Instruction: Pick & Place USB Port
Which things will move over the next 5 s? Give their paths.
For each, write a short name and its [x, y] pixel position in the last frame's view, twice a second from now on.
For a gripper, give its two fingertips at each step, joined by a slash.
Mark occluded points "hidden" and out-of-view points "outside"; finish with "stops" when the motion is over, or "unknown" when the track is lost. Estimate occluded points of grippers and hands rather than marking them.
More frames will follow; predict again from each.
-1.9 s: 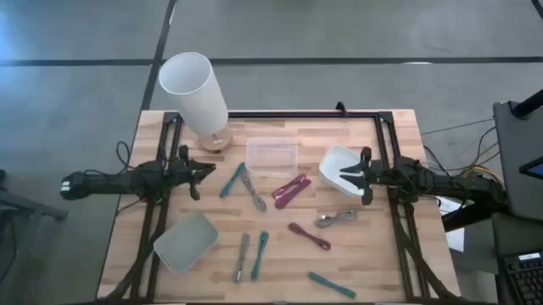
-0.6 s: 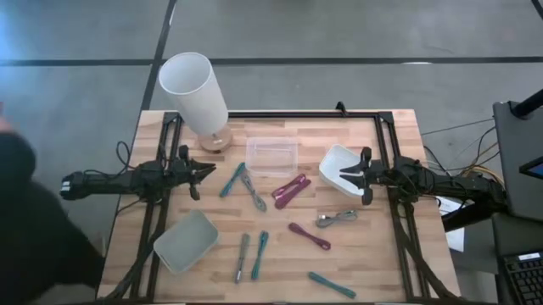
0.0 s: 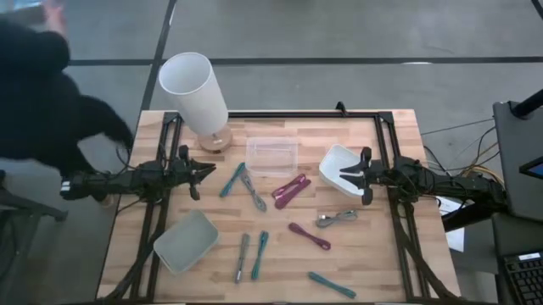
robot's left gripper: [216, 166]/[217, 169] [216, 166]/[217, 169] [216, 166]/[217, 169] [216, 166]/[217, 169] [216, 166]/[217, 169] [216, 166]/[217, 169] [214, 161]/[215, 164] [213, 157]/[214, 160] [215, 158]/[215, 160] [221, 156]/[224, 164] [230, 167]/[234, 174]
robot's right gripper: [340, 176]/[340, 172] [340, 175]/[340, 172] [340, 176]/[340, 172] [340, 176]/[340, 172] [340, 176]/[340, 172] [340, 176]/[340, 172] [340, 175]/[340, 172] [340, 174]/[340, 171] [341, 170]/[341, 164] [331, 165]/[332, 156] [315, 172]/[316, 164]

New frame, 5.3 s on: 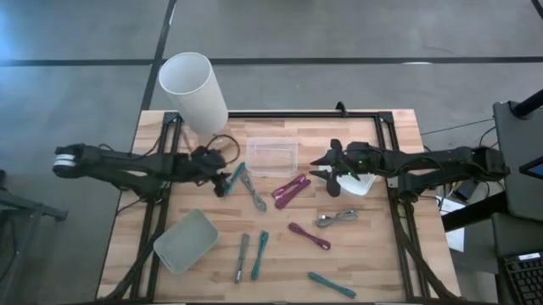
teal coiled USB cable: [232, 180] [232, 180] [232, 180] [234, 179] [232, 177] [233, 168] [254, 162] [270, 156] [275, 156] [275, 160] [275, 162]
robot's left gripper: [226, 166]/[231, 174] [229, 174]/[234, 181] [230, 177]/[235, 184] [233, 179]/[233, 180] [228, 177]/[229, 178] [228, 168]/[229, 169] [245, 162]/[245, 163] [272, 158]/[272, 158] stops

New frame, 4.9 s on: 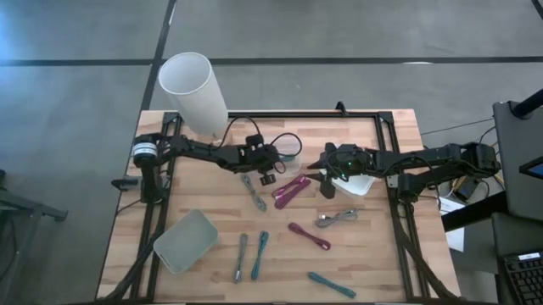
grey coiled USB cable: [241, 258] [241, 258] [241, 258] [241, 258] [241, 258] [241, 258] [241, 257] [238, 255] [233, 252] [230, 249] [225, 243]
robot's left gripper: [271, 155]/[272, 159] [275, 155]/[276, 160] [268, 167]/[269, 173] [256, 211]/[257, 218] [240, 237]/[244, 242] [239, 244]/[244, 248] [241, 244]/[245, 248] [241, 242]/[243, 245] [244, 244]/[244, 244] [238, 239]/[238, 239] [240, 229]/[240, 229]

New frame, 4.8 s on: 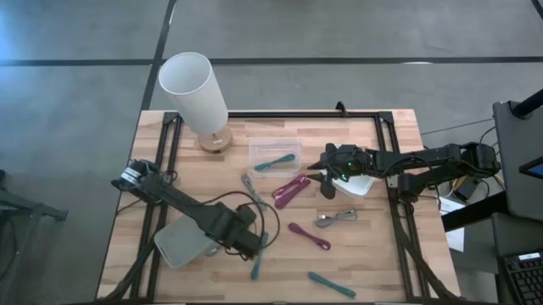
grey coiled USB cable: [225, 243] hidden hidden [193, 239] [193, 243] stops
robot's left gripper: [238, 232]/[238, 232] [228, 226]/[228, 226] [209, 225]/[209, 225] [200, 236]/[200, 236] [199, 232]/[200, 232] [201, 232]/[203, 233] [194, 226]/[196, 228] [210, 207]/[212, 210] [224, 191]/[227, 196] [227, 183]/[231, 190] [227, 183]/[231, 189]
robot's right gripper: [306, 176]/[307, 170] [306, 176]/[307, 170] [308, 178]/[309, 171] [308, 178]/[309, 171] [308, 178]/[309, 171] [308, 178]/[309, 171] [308, 178]/[309, 171] [308, 178]/[309, 171] [308, 190]/[308, 183] [330, 220]/[329, 213] [335, 222]/[334, 215]

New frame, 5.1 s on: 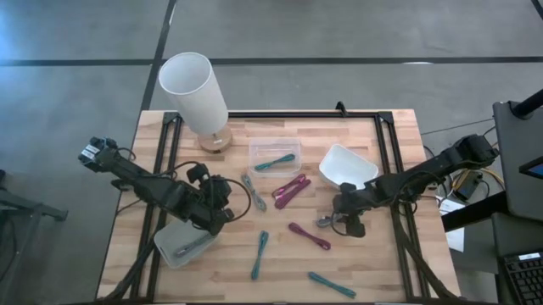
grey coiled USB cable: [336, 219] [336, 219] [336, 219] [336, 219] [335, 216] [334, 215] [334, 215] [333, 214] [326, 210] [312, 205] [294, 204]
robot's left gripper: [227, 183]/[231, 189] [227, 182]/[231, 189] [227, 182]/[232, 189] [227, 182]/[232, 189] [227, 182]/[232, 189] [228, 182]/[232, 189] [228, 183]/[232, 189] [228, 183]/[232, 190] [230, 184]/[234, 191] [245, 194]/[248, 201] [263, 197]/[266, 204]
robot's right gripper: [338, 222]/[337, 215] [334, 220]/[333, 212] [334, 221]/[333, 214] [333, 221]/[331, 214] [338, 229]/[335, 222] [336, 226]/[332, 218] [334, 218]/[330, 210] [332, 215]/[331, 214] [324, 214]/[324, 214] [313, 206]/[313, 206] [292, 207]/[292, 206]

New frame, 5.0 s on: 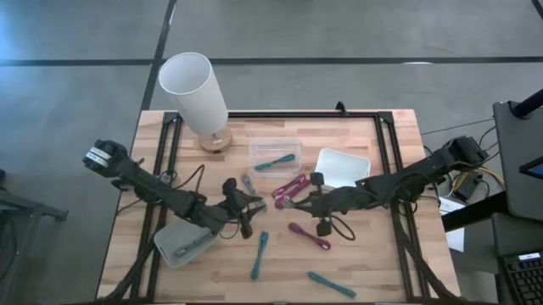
grey coiled USB cable: [294, 204] [284, 207] [283, 200] [283, 202] [282, 200] [280, 199] [271, 202] hidden hidden [192, 235] [187, 238]
robot's left gripper: [263, 198]/[265, 205] [267, 192]/[270, 200] [268, 194]/[271, 201] [271, 188]/[274, 195] [273, 190]/[274, 195] [273, 193]/[274, 193] [271, 198]/[271, 198] [245, 195]/[245, 196] [223, 211]/[223, 211] [212, 204]/[212, 205] [193, 221]/[193, 221]
robot's right gripper: [293, 207]/[293, 206] [282, 209]/[282, 208] [280, 200]/[280, 198] [280, 204]/[280, 203] [280, 204]/[280, 202] [282, 205]/[282, 198] stops

